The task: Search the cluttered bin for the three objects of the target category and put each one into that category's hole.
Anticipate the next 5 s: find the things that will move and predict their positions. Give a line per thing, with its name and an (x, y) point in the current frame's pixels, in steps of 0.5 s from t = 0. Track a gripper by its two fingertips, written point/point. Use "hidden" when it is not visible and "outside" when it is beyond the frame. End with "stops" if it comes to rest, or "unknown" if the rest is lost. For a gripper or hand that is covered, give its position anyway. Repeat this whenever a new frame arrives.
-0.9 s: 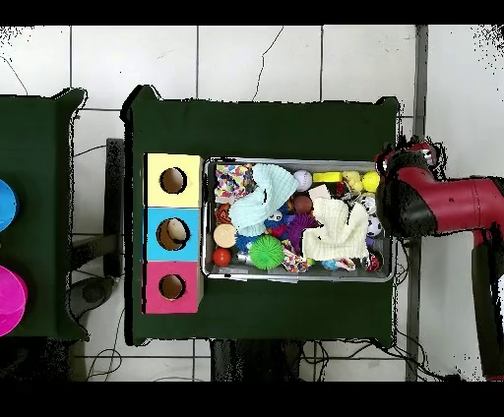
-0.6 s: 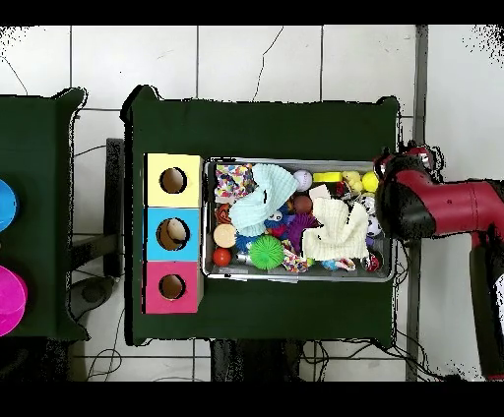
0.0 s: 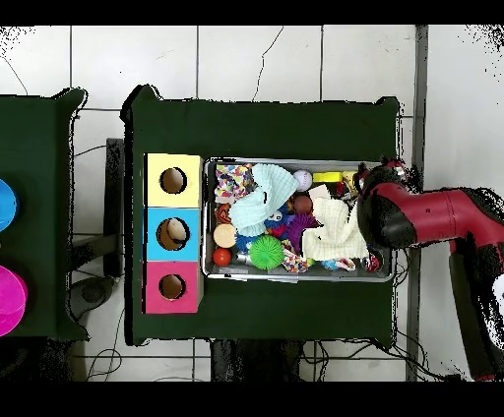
robot gripper: (353, 183)/(380, 181) (343, 191)/(370, 190) (339, 200)/(365, 198) (335, 198)/(361, 197) (328, 196)/(354, 194) (324, 187)/(350, 186) (323, 180)/(350, 178) (325, 177)/(352, 175) (332, 179)/(358, 178) stops

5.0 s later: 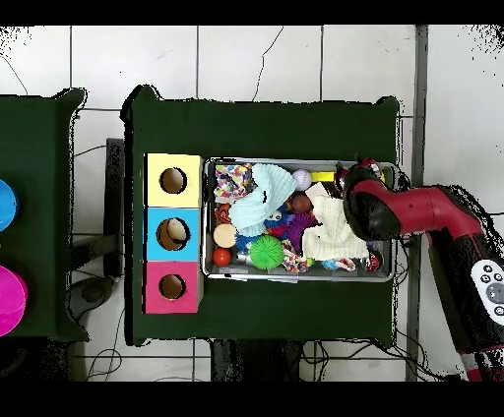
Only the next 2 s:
robot gripper: (335, 178)/(361, 176) (335, 178)/(362, 176) (344, 189)/(370, 187) (348, 194)/(374, 192) (349, 194)/(374, 193)

